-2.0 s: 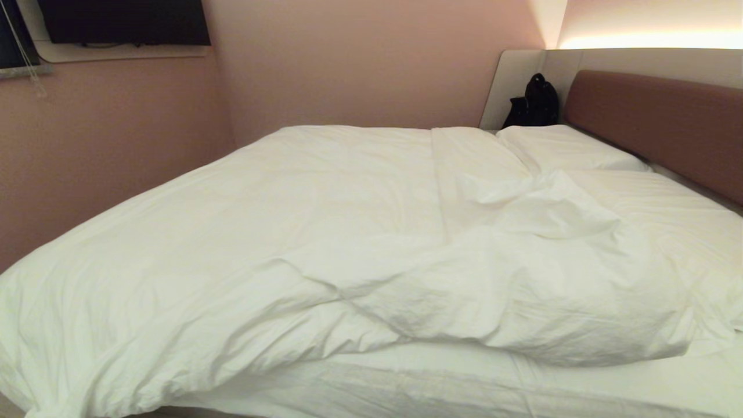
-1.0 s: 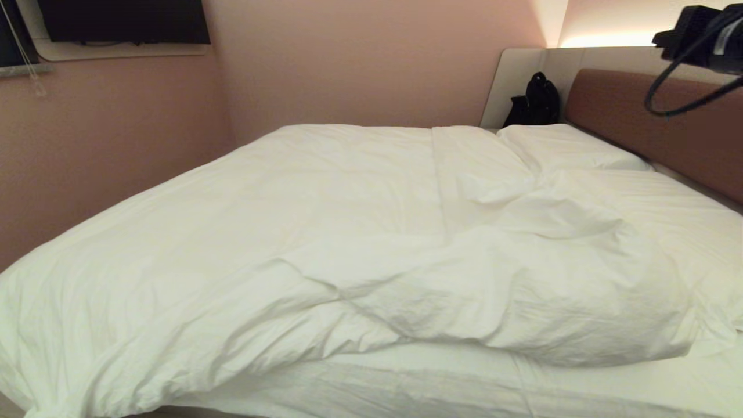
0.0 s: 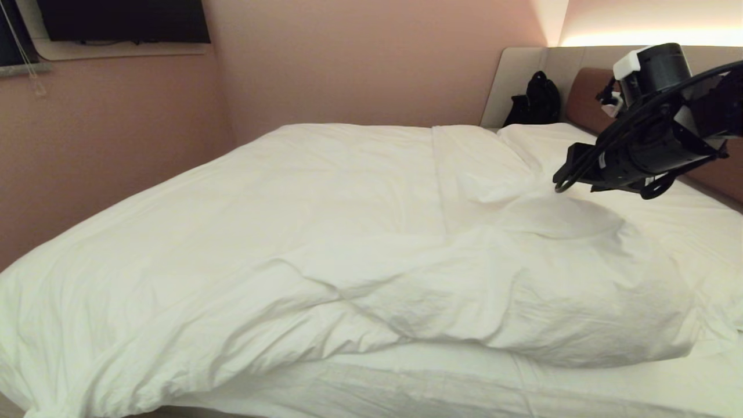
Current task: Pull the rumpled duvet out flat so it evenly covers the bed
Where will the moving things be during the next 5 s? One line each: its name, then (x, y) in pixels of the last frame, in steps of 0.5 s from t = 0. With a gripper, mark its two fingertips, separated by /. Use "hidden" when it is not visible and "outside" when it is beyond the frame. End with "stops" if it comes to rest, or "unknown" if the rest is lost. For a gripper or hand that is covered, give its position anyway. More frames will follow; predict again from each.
white duvet: (339, 255) (339, 255) (339, 255) (339, 255) (339, 255) (339, 255) (339, 255) (340, 256) (343, 260) (352, 269) (364, 281)
robot's right gripper: (553, 181)/(588, 187) (543, 179)/(595, 189) (532, 184)/(589, 194) (532, 194)/(591, 201) (535, 190)/(596, 198) (543, 202)/(606, 207) (548, 211)/(605, 216) (578, 209)/(579, 209) (601, 225)/(602, 225) (660, 264)/(661, 264) outside

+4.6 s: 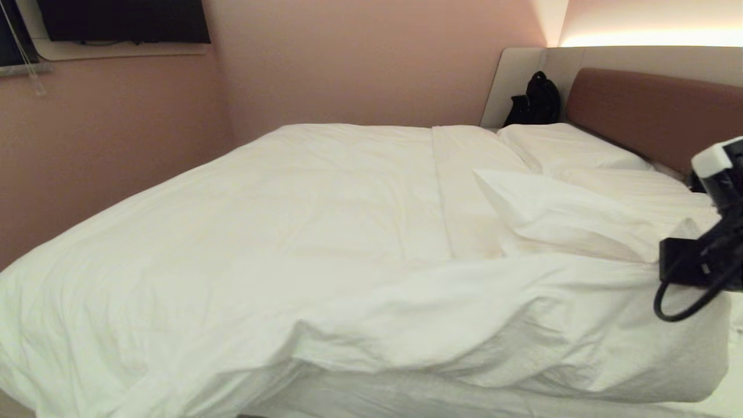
white duvet: (354, 272) (366, 284) (365, 287) (359, 289) (351, 287) stops
robot's right gripper: (680, 273)/(682, 273) outside outside outside outside outside outside (701, 340)/(701, 340) (661, 407)/(661, 407) outside outside

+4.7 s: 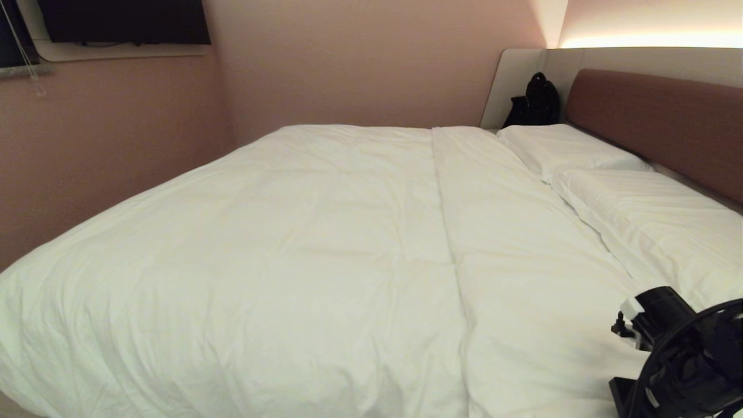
robot's right gripper: outside outside outside outside (640, 364)/(640, 364) outside outside outside outside outside outside

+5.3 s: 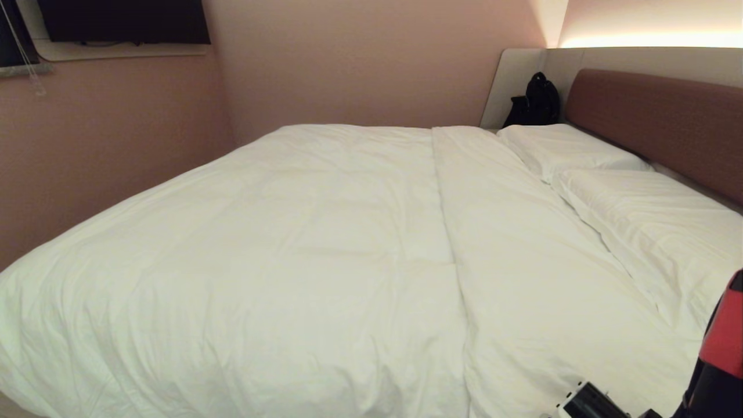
robot's right gripper: outside outside outside (706, 369)/(706, 369) outside outside outside outside outside outside outside

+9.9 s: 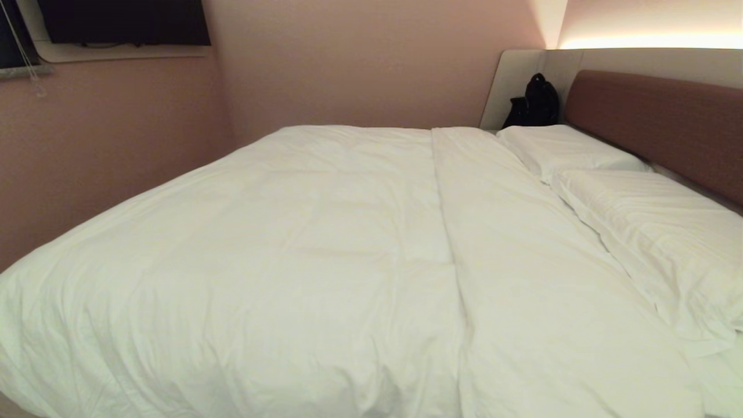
white duvet: (351, 287) (365, 287) (395, 287) (397, 285) (393, 279) (390, 275) (390, 275) (392, 271) (395, 262) stops

